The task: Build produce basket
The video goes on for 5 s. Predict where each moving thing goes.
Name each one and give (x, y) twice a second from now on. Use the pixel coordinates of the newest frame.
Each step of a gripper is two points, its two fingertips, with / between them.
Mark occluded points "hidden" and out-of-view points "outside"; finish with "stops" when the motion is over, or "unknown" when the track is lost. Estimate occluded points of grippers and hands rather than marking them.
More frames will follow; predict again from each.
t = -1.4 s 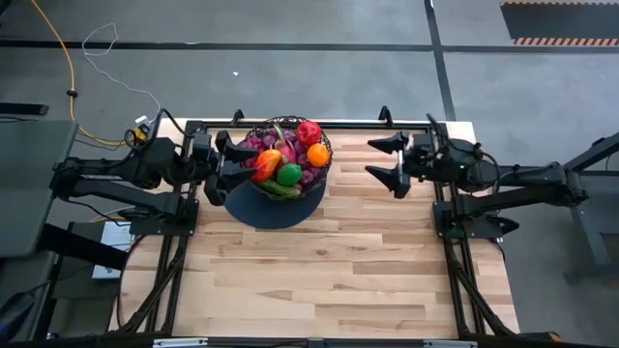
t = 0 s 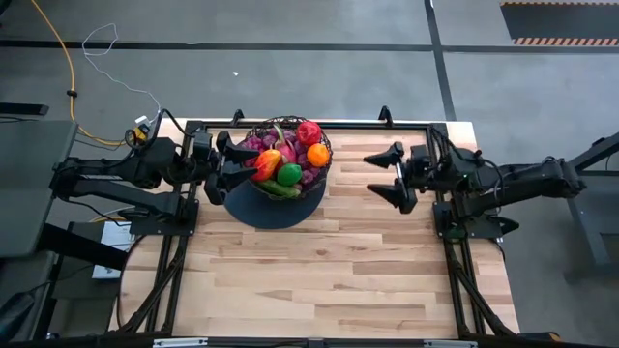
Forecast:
robot's left gripper: (259, 154)/(258, 169) (260, 157)/(258, 172) (250, 168)/(250, 168) (240, 169)/(240, 169) (239, 184)/(239, 184) (244, 192)/(244, 192) stops
robot's right gripper: (367, 187)/(363, 162) (372, 174)/(371, 151) (372, 174)/(371, 151) (370, 177)/(369, 155) (369, 178)/(368, 157) (368, 179)/(368, 158) (368, 182)/(368, 165) (388, 193)/(388, 191) (394, 197)/(394, 197) (387, 201)/(387, 201) (387, 201)/(387, 201)

